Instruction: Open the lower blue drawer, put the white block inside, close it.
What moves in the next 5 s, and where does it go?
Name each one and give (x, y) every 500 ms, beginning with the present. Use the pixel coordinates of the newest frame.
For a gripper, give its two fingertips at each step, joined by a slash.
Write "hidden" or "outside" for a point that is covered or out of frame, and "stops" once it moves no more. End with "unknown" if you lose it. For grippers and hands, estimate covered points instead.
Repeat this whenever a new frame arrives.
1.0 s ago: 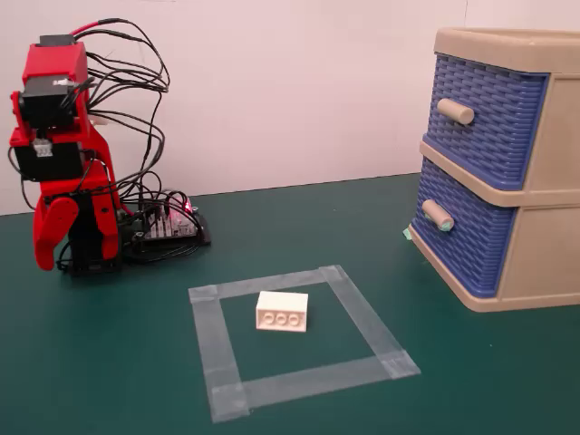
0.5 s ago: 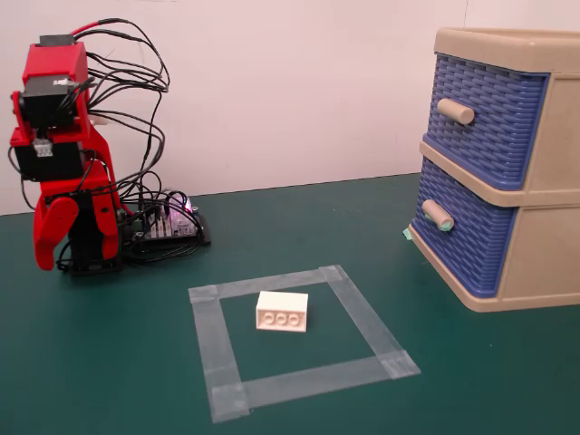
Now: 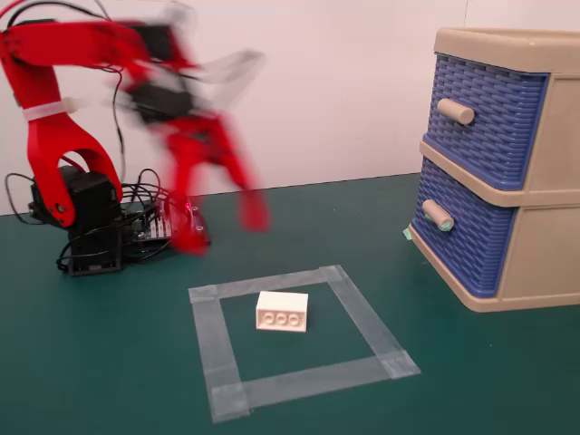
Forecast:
white block: (282, 312) (282, 312) (282, 312) (282, 312) (282, 312) (282, 312) (282, 312) (282, 312) (283, 313) (287, 304) (357, 176)
blue drawer with green-tipped handle: (513, 221) (513, 221) (513, 221) (513, 221) (463, 224) (428, 228) stops
red gripper: (193, 252)/(257, 228) (368, 275)/(392, 230) (425, 251)/(432, 202) (441, 240)/(443, 201) (387, 238)/(393, 209) (306, 253)/(328, 218) (244, 282)/(278, 247) (250, 308)/(271, 283) (259, 323)/(278, 296) (266, 314)/(284, 288) (337, 191)/(357, 158)

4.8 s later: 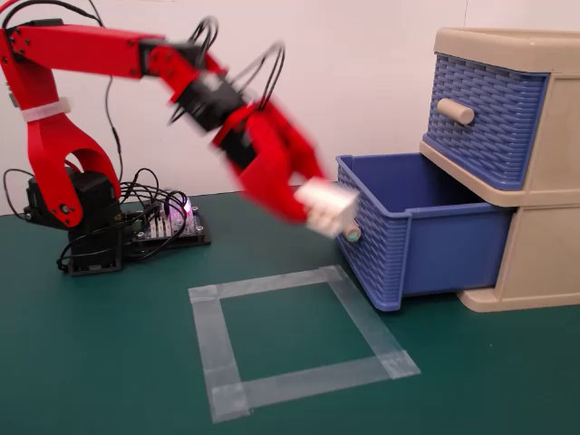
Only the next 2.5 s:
white block: (325, 207) (404, 130) hidden hidden hidden hidden
blue drawer with green-tipped handle: (428, 228) (428, 228) (430, 228) (457, 226) (507, 222) (513, 221)
red gripper: (303, 220)/(324, 188) (389, 147)/(406, 113) (343, 193)/(376, 168) (338, 230)/(382, 208) (368, 223)/(414, 201) (89, 264)/(168, 255)

